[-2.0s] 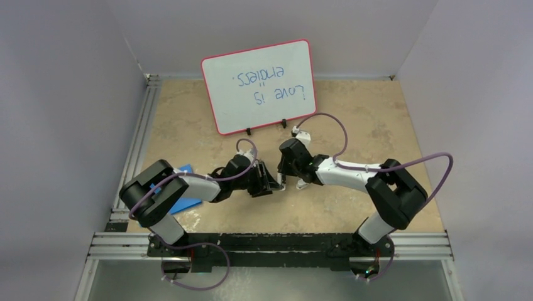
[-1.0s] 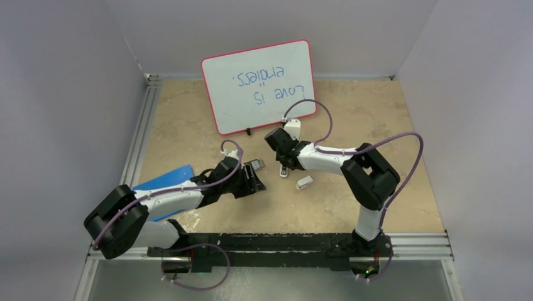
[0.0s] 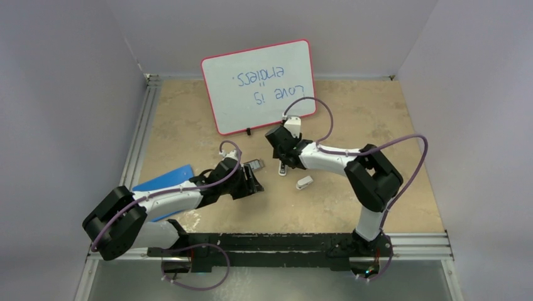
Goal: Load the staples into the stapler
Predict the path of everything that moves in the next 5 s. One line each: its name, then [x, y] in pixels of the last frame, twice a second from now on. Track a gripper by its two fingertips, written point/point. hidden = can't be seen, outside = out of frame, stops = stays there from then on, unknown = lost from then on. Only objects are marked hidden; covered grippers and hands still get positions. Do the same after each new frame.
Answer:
robot's left gripper: [252, 192]/[262, 189] [249, 188]/[263, 186] [245, 180]/[261, 180] [245, 186]/[261, 185] [245, 186]/[261, 185] [250, 195]/[266, 194] [257, 197]/[273, 195] [268, 198]/[280, 197] [274, 198]/[285, 197] [276, 198]/[285, 198] [285, 194]/[292, 193]
robot's right gripper: [280, 150]/[291, 151] [287, 150]/[306, 152] [302, 169]/[321, 175] [298, 175]/[313, 181] [301, 179]/[307, 180] [296, 175]/[310, 177] [297, 182]/[308, 183] [298, 186]/[305, 187] [299, 183]/[309, 185] [302, 182]/[305, 183] [293, 184]/[297, 185]

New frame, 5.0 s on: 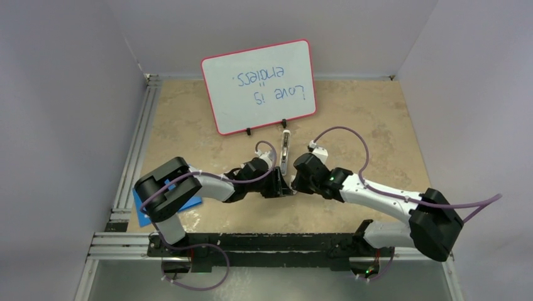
robot's left gripper: [286, 193]/[292, 193] [290, 194]/[292, 194] [290, 194]/[292, 193] [281, 195]/[288, 194] [284, 195]/[288, 194] [284, 193]/[286, 193] [287, 195]/[288, 195] [286, 199]/[286, 199] [287, 203]/[288, 203] [291, 201]/[292, 201] [292, 200]/[292, 200]
robot's right gripper: [293, 185]/[297, 186] [294, 188]/[298, 189] [296, 183]/[300, 183] [293, 184]/[297, 185] [290, 185]/[293, 186] [289, 186]/[293, 186] [293, 185]/[297, 186] [297, 177]/[301, 178] [292, 172]/[304, 175] [295, 179]/[310, 183] [293, 182]/[305, 185]

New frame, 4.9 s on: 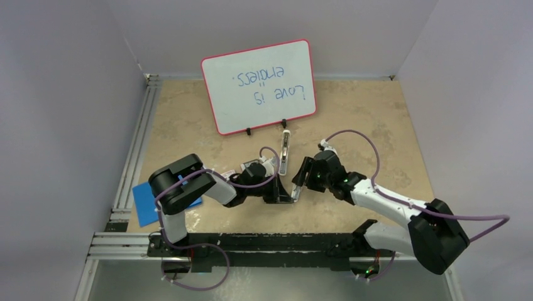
small white stapler: [297, 190] [296, 191] [297, 180] [300, 167] stops
robot's left gripper: [292, 200]/[292, 200] [292, 200]/[292, 200] [275, 197]/[283, 196] [252, 160]/[266, 161] [241, 160]/[257, 161] [238, 174]/[256, 172] [223, 167]/[240, 164] [216, 170]/[234, 167] stops
robot's right gripper: [293, 180]/[305, 184] [294, 186]/[299, 187] [296, 175]/[301, 176] [297, 167]/[303, 167] [293, 167]/[308, 167] [288, 143]/[293, 142] [250, 154]/[258, 152] [244, 155]/[248, 154] [251, 155]/[253, 154] [259, 164]/[261, 163] [257, 166]/[263, 166]

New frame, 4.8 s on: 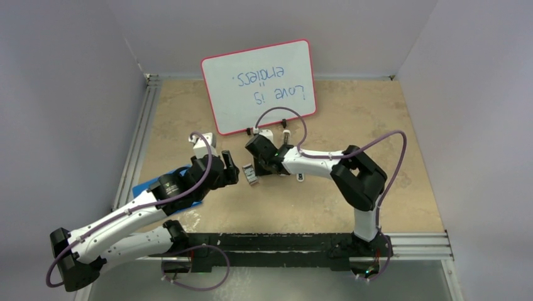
robot's left gripper: [219, 172]/[237, 169] [212, 173]/[229, 169] [210, 173]/[228, 169] [209, 173]/[227, 169] [208, 172]/[225, 168] [207, 172]/[225, 168] [208, 173]/[225, 169] [208, 173]/[225, 169] [209, 173]/[227, 169] [213, 174]/[231, 170] [214, 175]/[231, 171]
robot's right gripper: [258, 170]/[261, 170] [249, 162]/[256, 161] [245, 167]/[251, 166] [245, 169]/[251, 168] [245, 169]/[251, 168] [246, 168]/[252, 167] [245, 169]/[250, 168] [246, 168]/[250, 167] [258, 173]/[262, 172] [268, 188]/[272, 185] [264, 185]/[272, 181]

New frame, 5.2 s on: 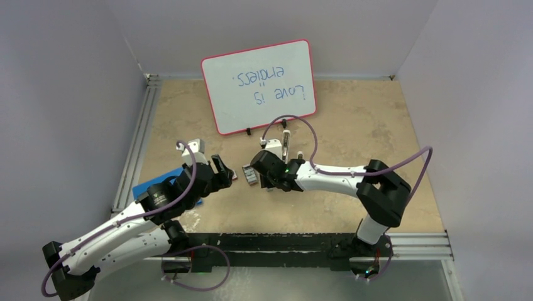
robot's right gripper: [264, 180]/[272, 178] [268, 184]/[276, 184] [275, 188]/[283, 188] [276, 189]/[284, 189] [278, 189]/[283, 189] [281, 197]/[286, 195] [269, 195]/[281, 188] [270, 196]/[275, 189] [269, 199]/[272, 193] [271, 201]/[275, 194] [273, 197]/[277, 190]

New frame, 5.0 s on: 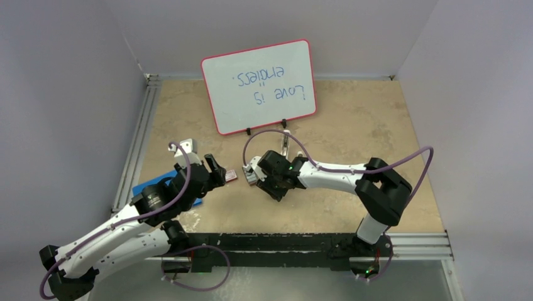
robot's right gripper: [273, 197]/[277, 190] [274, 198]/[280, 189] [275, 197]/[278, 191] [275, 196]/[277, 193] [273, 184]/[275, 182] [274, 186]/[281, 184] [274, 189]/[282, 187] [275, 191]/[278, 189] [274, 191]/[279, 189] [277, 192]/[279, 191] [277, 182]/[279, 182]

